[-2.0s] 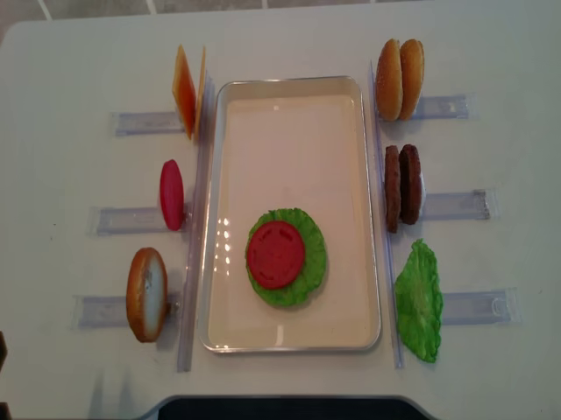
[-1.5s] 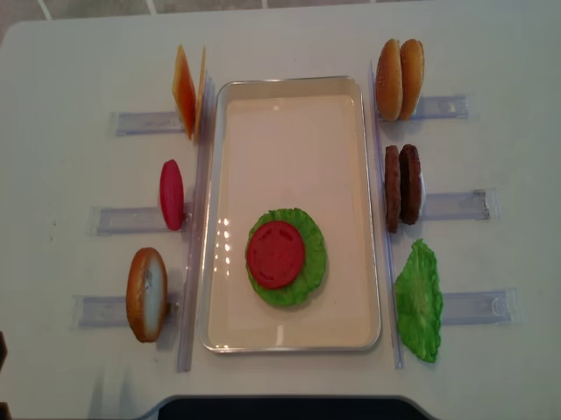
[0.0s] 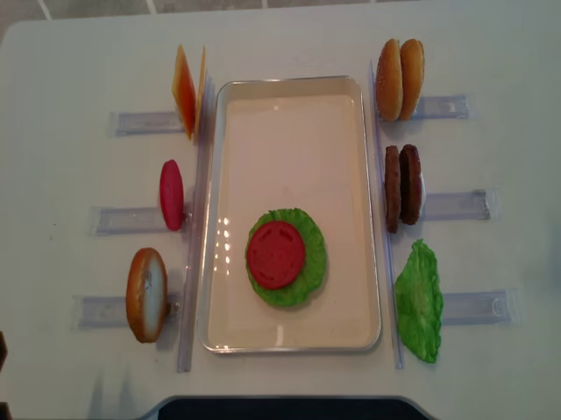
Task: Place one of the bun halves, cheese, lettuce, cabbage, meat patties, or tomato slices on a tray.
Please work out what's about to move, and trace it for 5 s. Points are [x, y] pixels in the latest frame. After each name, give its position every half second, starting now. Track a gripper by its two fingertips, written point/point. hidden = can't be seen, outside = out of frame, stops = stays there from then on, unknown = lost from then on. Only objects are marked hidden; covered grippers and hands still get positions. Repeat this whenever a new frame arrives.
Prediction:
right black gripper: outside outside [495, 155]/[548, 156] [405, 138]/[458, 136] [372, 146]/[426, 142] [362, 171]/[414, 163] [373, 165]/[421, 161] [369, 173]/[416, 168] [365, 180]/[411, 174] [363, 192]/[405, 187] [376, 192]/[398, 189]

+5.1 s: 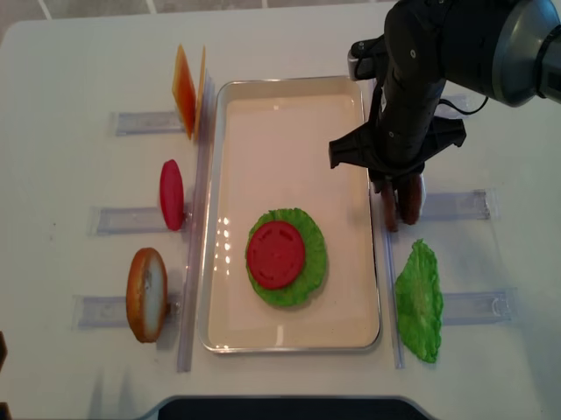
brown meat patty: [389, 189] [391, 187] [390, 166] [370, 197] [350, 228] [324, 246] [291, 254] [281, 258] [287, 226] [280, 237] [273, 248]
right black gripper: [379, 192]/[396, 189] [380, 191]/[398, 187] [383, 163]/[400, 161] [361, 197]/[380, 195] [340, 232]/[361, 229] [313, 254]/[335, 250] [285, 261]/[305, 259] [286, 255]/[300, 258] [295, 224]/[303, 231] [286, 234]/[295, 239] [277, 243]/[288, 248]

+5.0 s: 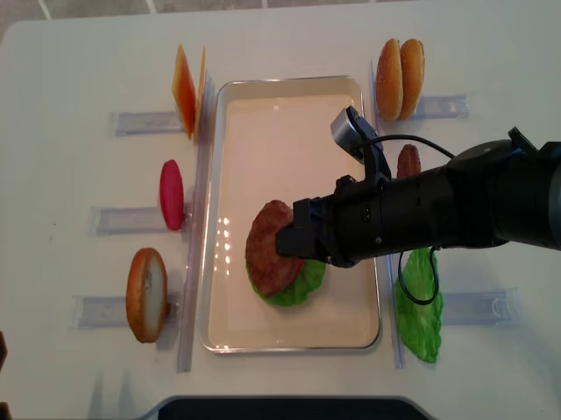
brown meat patty: [273, 248] [271, 237] [273, 234] [275, 235] [277, 236] [276, 240] [273, 245] [275, 242] [277, 241] [282, 241] [288, 242]
right black gripper: [277, 243]/[288, 248] [274, 232]/[285, 237] [276, 231]/[287, 235] [278, 231]/[289, 235] [280, 232]/[292, 234] [277, 236]/[290, 237] [273, 242]/[286, 242] [276, 240]/[288, 240] [276, 237]/[298, 232] [284, 231]/[308, 228] [295, 225]/[318, 225]

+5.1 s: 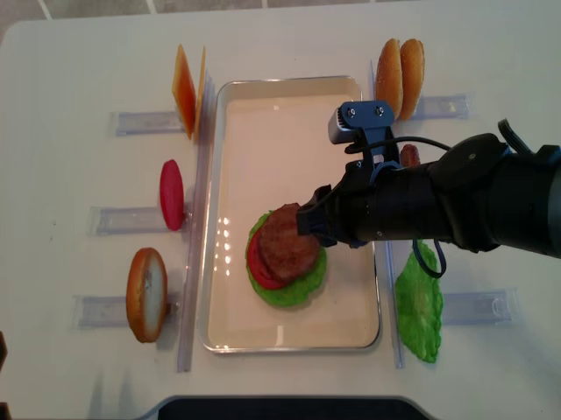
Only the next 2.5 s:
right black gripper: [298, 223]/[321, 225] [350, 216]/[378, 217] [414, 212]/[445, 214] outside outside outside

